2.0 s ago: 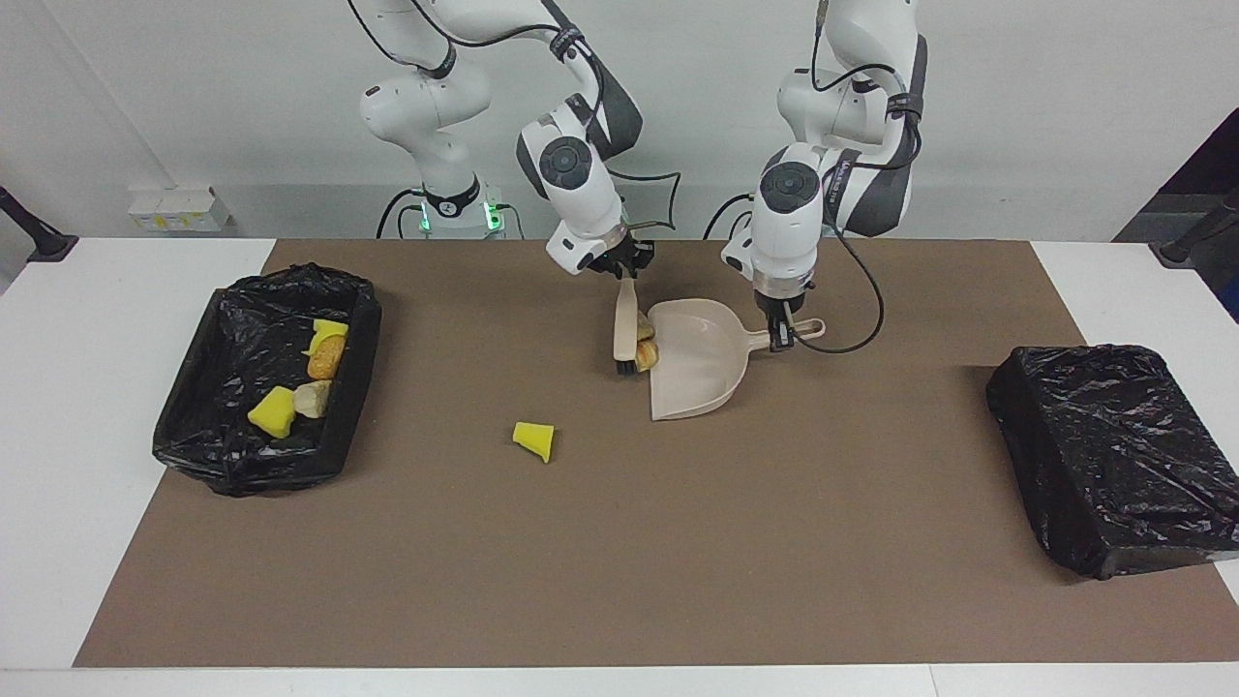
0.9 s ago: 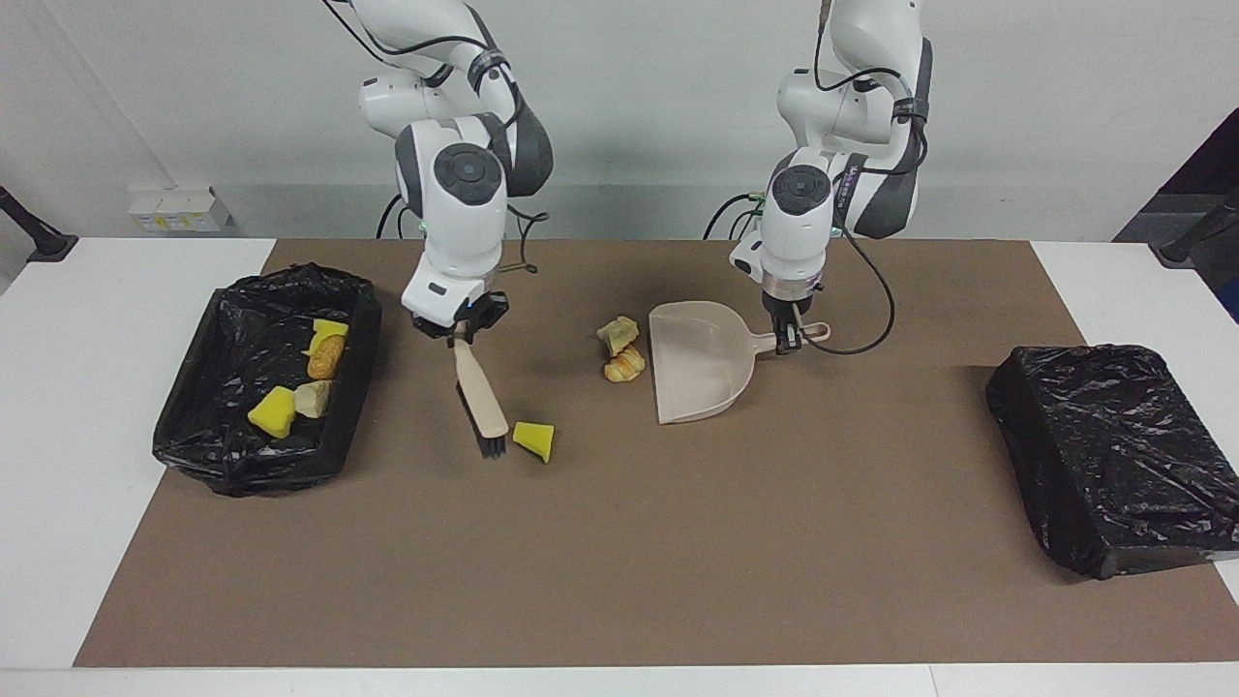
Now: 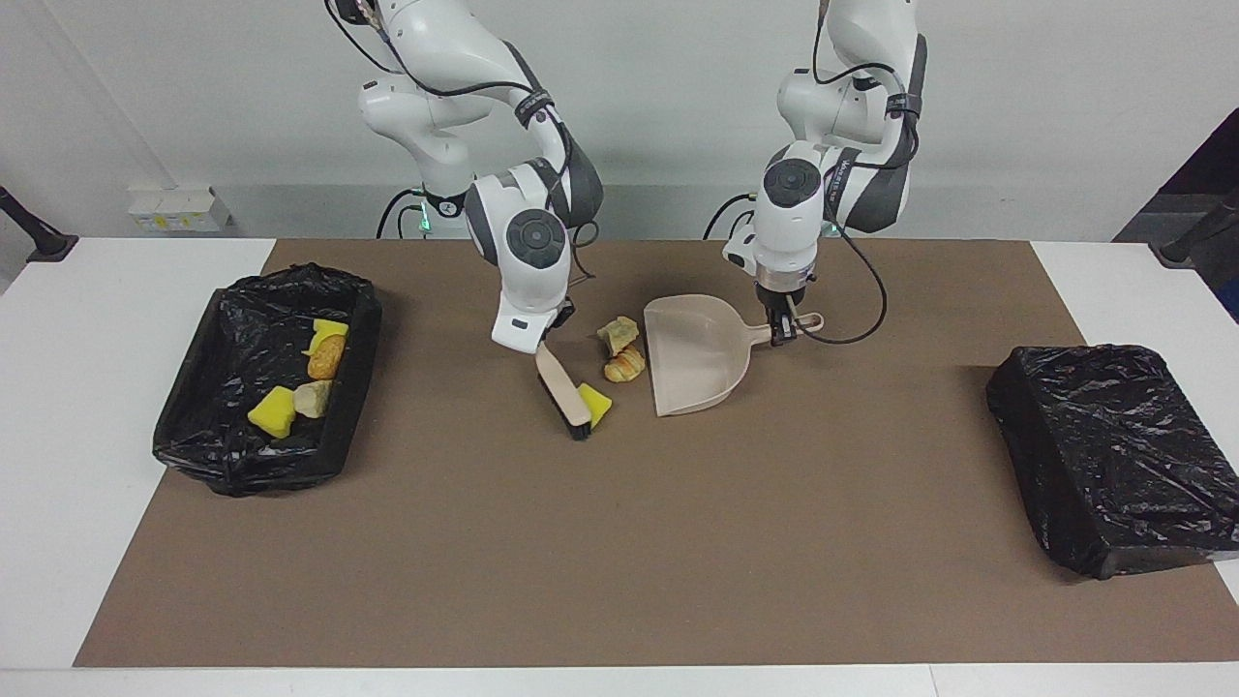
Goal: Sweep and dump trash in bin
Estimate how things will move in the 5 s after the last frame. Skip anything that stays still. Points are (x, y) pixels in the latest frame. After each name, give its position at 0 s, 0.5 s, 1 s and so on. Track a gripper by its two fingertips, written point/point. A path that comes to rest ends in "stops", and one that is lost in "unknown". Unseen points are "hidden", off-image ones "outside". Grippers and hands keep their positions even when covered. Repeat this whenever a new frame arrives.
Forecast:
beige hand brush: (558, 381) (582, 342) (647, 333) (643, 321) (593, 304) (622, 302) (652, 294) (593, 272) (572, 263) (609, 264) (648, 277)
beige dustpan: (707, 352) (707, 352) (707, 352) (707, 352) (707, 352) (708, 354) (712, 359) (739, 371) (805, 389) (942, 403) (1105, 403)
yellow sponge wedge: (594, 403) (613, 372) (689, 374) (707, 374) (707, 374) (707, 376) (710, 383) (738, 396) (809, 414) (962, 428) (1134, 426)
orange-brown pastry piece: (623, 364) (631, 358) (705, 332) (710, 333) (710, 333) (713, 335) (720, 342) (744, 354) (807, 371) (937, 381) (1096, 380)
pale yellowish food scrap: (618, 333) (621, 327) (642, 314) (641, 318) (641, 318) (654, 323) (689, 338) (703, 348) (762, 362) (892, 375) (1046, 372)
robot's left gripper: (772, 331)/(777, 345) (772, 329)/(776, 344) (773, 328)/(777, 342) (773, 328)/(777, 342) (773, 328)/(777, 342) (773, 328)/(777, 342) (776, 335)/(781, 350) (800, 349)/(805, 363) (884, 365)/(893, 380) (1015, 359)/(1031, 374) (1185, 353)/(1208, 368)
robot's right gripper: (528, 342)/(540, 337) (564, 302)/(576, 298) (635, 295)/(647, 292) (650, 281)/(663, 278) (576, 260)/(589, 260) (628, 269)/(639, 269) (651, 259)/(664, 257) (577, 220)/(591, 218) (556, 218)/(569, 218) (606, 227)/(618, 226) (644, 241)/(656, 242)

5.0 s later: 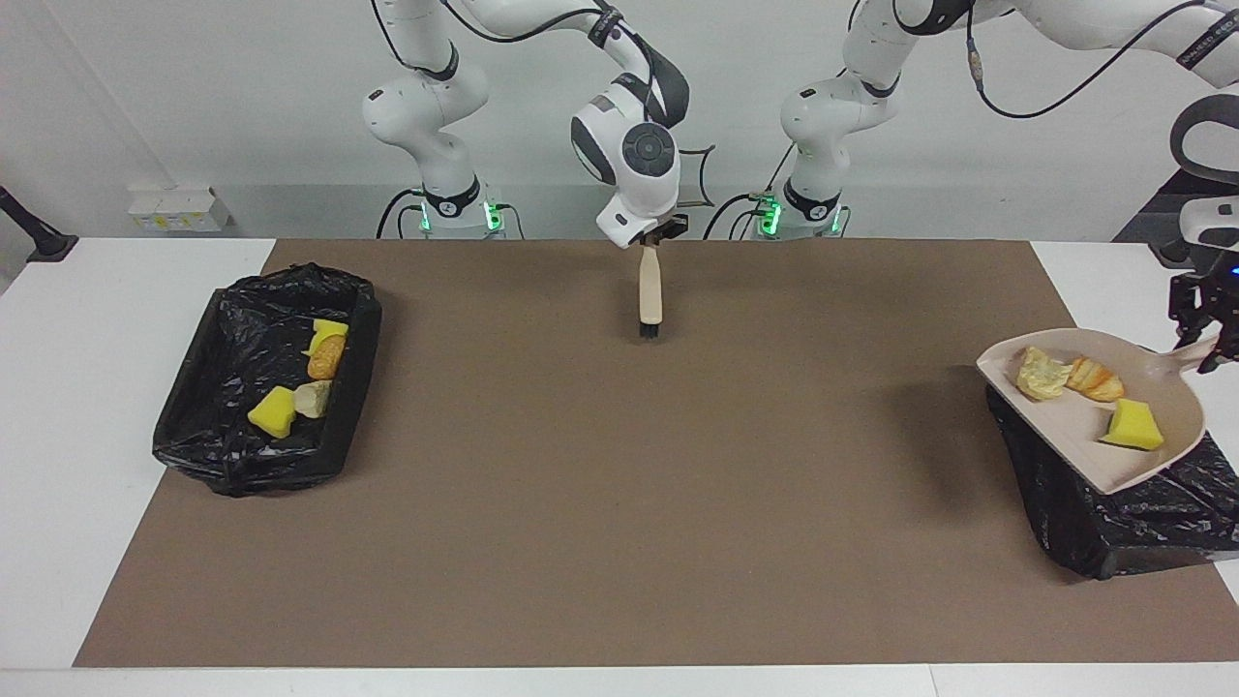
beige hand brush: (648, 277) (647, 286) (645, 296) stops
beige dustpan: (1103, 403) (1164, 406) (1204, 417) (1219, 408) (1211, 395) (1076, 401) (907, 438) (803, 451) (710, 461) (668, 454) (664, 455)
yellow sponge wedge: (1133, 426) (1176, 427) (1170, 433) (1096, 446) (1096, 443) hidden (1096, 443) stops
orange-brown pastry piece: (1094, 379) (1161, 383) (1183, 392) (1050, 388) (1047, 385) hidden (1047, 385) stops
pale yellowish food scrap: (1043, 372) (1104, 378) (1113, 393) (1097, 405) (1084, 405) hidden (1084, 405) stops
robot's left gripper: (1181, 353)/(1203, 368) outside outside outside outside (1201, 372)/(1207, 394) (992, 388)/(1005, 407) (823, 384)/(842, 394) (705, 383)/(724, 387) (649, 380)/(667, 379) (636, 390)/(680, 387)
robot's right gripper: (643, 241)/(655, 241) (646, 251)/(659, 251) (638, 263)/(650, 263) (635, 268)/(647, 268) (633, 271)/(646, 270) (623, 270)/(657, 269) (609, 270)/(658, 269) (525, 288)/(580, 287) (409, 316)/(470, 311) (301, 290)/(369, 288) (266, 237)/(341, 240)

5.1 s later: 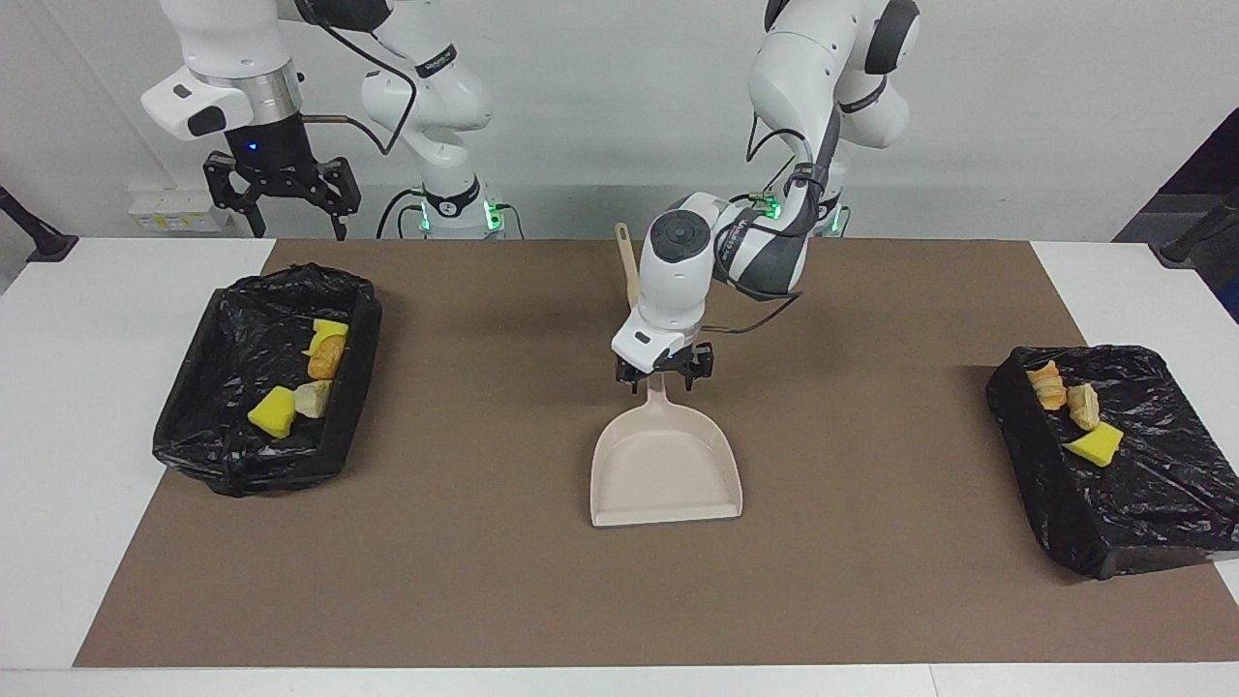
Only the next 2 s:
robot's left gripper: (637, 391)/(686, 388) (725, 390)/(783, 394) (874, 370)/(941, 379) (922, 288)/(994, 299) (943, 252)/(1012, 261)

